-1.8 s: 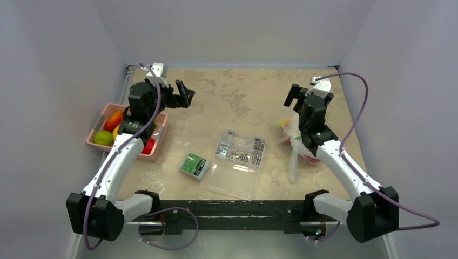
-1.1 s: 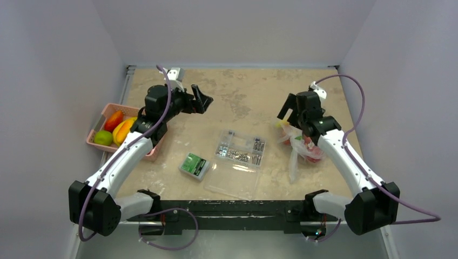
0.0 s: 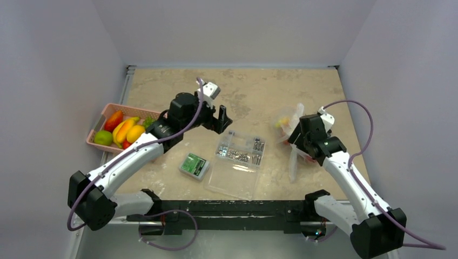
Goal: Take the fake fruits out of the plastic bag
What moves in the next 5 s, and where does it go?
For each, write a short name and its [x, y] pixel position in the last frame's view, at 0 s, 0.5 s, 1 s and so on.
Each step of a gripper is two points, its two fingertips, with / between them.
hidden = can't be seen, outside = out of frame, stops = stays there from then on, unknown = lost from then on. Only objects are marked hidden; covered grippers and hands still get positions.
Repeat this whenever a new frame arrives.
dark red fake apple: [311, 157] [311, 157] [304, 159] [303, 161] [303, 162] [300, 159] [297, 162] [295, 164] [294, 165] [292, 167] [291, 168]
yellow fake banana: [286, 123] [286, 123] [288, 122] hidden hidden hidden hidden hidden hidden [296, 130] [297, 132]
robot's left gripper: [216, 111]/[231, 121] [230, 127]/[244, 138] [259, 122]/[274, 127] [280, 123]/[290, 126] [289, 129]/[289, 129] [280, 115]/[280, 115] [279, 114]/[279, 114] [280, 116]/[280, 116] [280, 116]/[280, 116] [276, 111]/[276, 111] [266, 114]/[279, 117]
robot's right gripper: [294, 138]/[307, 146] [295, 140]/[300, 143] [297, 139]/[297, 139] [293, 141]/[293, 141] [293, 143]/[293, 143] [302, 140]/[302, 140] [309, 139]/[311, 141] [294, 127]/[312, 133] [294, 138]/[294, 138] [325, 136]/[325, 136] [320, 135]/[320, 135]

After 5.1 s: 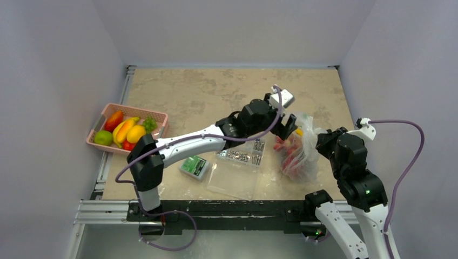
translucent plastic bag: [298, 147] [298, 147] [296, 142] [296, 143] [300, 144] [298, 142] [300, 134] [297, 134] [288, 147] stops
dark red fake apple: [291, 167] [291, 167] [289, 164] [286, 162] [285, 163] [286, 163] [293, 158] [289, 159] [280, 172] [284, 172] [285, 174]
robot's left gripper: [281, 111]/[295, 125] [291, 110]/[301, 123] [288, 103]/[288, 103] [286, 98]/[286, 98] [284, 103]/[284, 103] [280, 104]/[280, 104] [274, 97]/[274, 97] [276, 86]/[276, 86] [266, 101]/[271, 99] [249, 118]/[265, 116] [269, 156]/[280, 166]
robot's right gripper: [320, 135]/[320, 135] [320, 135]/[320, 135] [320, 135]/[320, 135] [316, 130]/[329, 137] [299, 120]/[321, 127] [309, 132]/[312, 132] [326, 105]/[326, 105] [325, 102]/[325, 102] [285, 156]/[285, 156] stops

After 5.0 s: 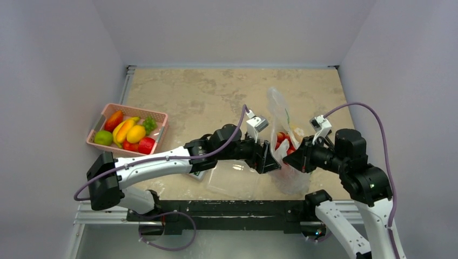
translucent plastic bag: [291, 150] [289, 151] [288, 154] [289, 153] [289, 151] [293, 145] [296, 147] [294, 147] [294, 146] [294, 139] [292, 138]
dark red fake apple: [286, 174] [285, 173] [288, 171] [288, 172] [288, 173] [295, 171] [295, 168] [297, 170] [300, 169] [294, 166] [292, 161]
robot's left gripper: [270, 156]/[280, 165] [277, 161]/[277, 161] [276, 168]/[276, 168] [278, 168]/[278, 168] [274, 169]/[274, 169] [282, 192]/[282, 192] [265, 172]/[275, 187] [250, 124]/[272, 131] [265, 125]/[283, 127] [274, 104]/[274, 104] [251, 126]/[268, 127]
robot's right gripper: [285, 159]/[285, 159] [285, 150]/[296, 150] [288, 151]/[308, 155] [272, 122]/[291, 123] [282, 103]/[282, 103] [293, 78]/[293, 78] [293, 103]/[312, 107] [291, 140]/[312, 145] [295, 153]/[309, 157] [311, 150]/[311, 150] [311, 144]/[311, 144]

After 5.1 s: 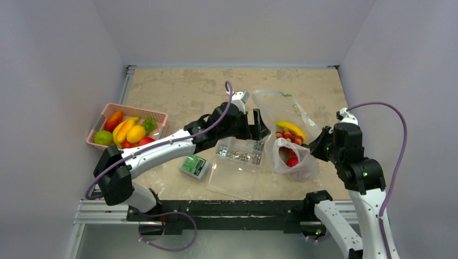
translucent plastic bag: [291, 138] [293, 140] [291, 139] [288, 141] [288, 142] [289, 142] [289, 140] [289, 142] [286, 146] [283, 150] [282, 149]
dark red fake apple: [292, 160] [291, 160] [290, 161] [288, 165] [287, 169] [288, 174] [288, 175] [295, 171] [298, 172] [292, 180] [288, 180]
robot's left gripper: [251, 130]/[269, 131] [261, 122]/[283, 119] [264, 107]/[264, 107] [260, 117]/[272, 117] [256, 125]/[269, 130] [270, 136]/[283, 145] [285, 151]/[285, 151] [278, 183]/[278, 183] [271, 182]/[272, 209] [268, 149]/[275, 167] [276, 150]/[283, 154]
robot's right gripper: [311, 145]/[311, 145] [310, 146]/[310, 146] [318, 152]/[318, 152] [307, 157]/[311, 158] [297, 150]/[315, 154] [292, 140]/[312, 143] [301, 139]/[301, 139] [302, 134]/[302, 134] [298, 139]/[298, 139] [300, 150]/[300, 150] [301, 145]/[301, 145]

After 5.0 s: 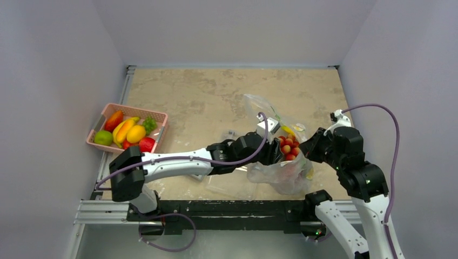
robot's left gripper: [275, 150]/[282, 154] [283, 158]/[292, 162] [283, 167]/[298, 172] [290, 168]/[300, 171] [288, 163]/[298, 167] [291, 157]/[291, 157] [289, 166]/[293, 169] [285, 178]/[299, 187] [279, 184]/[293, 193] [278, 179]/[294, 189] [285, 172]/[301, 181]

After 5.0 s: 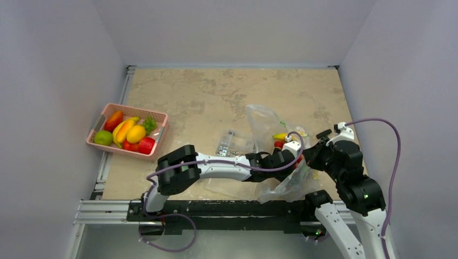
translucent plastic bag: [285, 155] [285, 155] [285, 155] [285, 155] [285, 155] [285, 155] [285, 155] [285, 156] [283, 160] [284, 165] [284, 164]
dark red fake apple: hidden hidden hidden [275, 155] [240, 145] hidden hidden hidden hidden [153, 129] [153, 129]
robot's left gripper: [285, 171]/[301, 181] [284, 176]/[296, 184] [283, 174]/[295, 182] [274, 158]/[287, 167] [236, 141]/[250, 152] [160, 132]/[177, 130] [147, 127]/[163, 122] [146, 127]/[160, 122] [148, 124]/[168, 114] [224, 147]/[237, 155] [282, 189]/[290, 205]
robot's right gripper: [304, 151]/[304, 151] [304, 151]/[304, 151] [304, 151]/[304, 151] [306, 151]/[306, 151] [307, 150]/[307, 150] [307, 150]/[307, 150] [307, 150]/[307, 150] [307, 150]/[307, 150] [304, 162]/[304, 162] [305, 169]/[306, 169] [306, 159]/[306, 159]

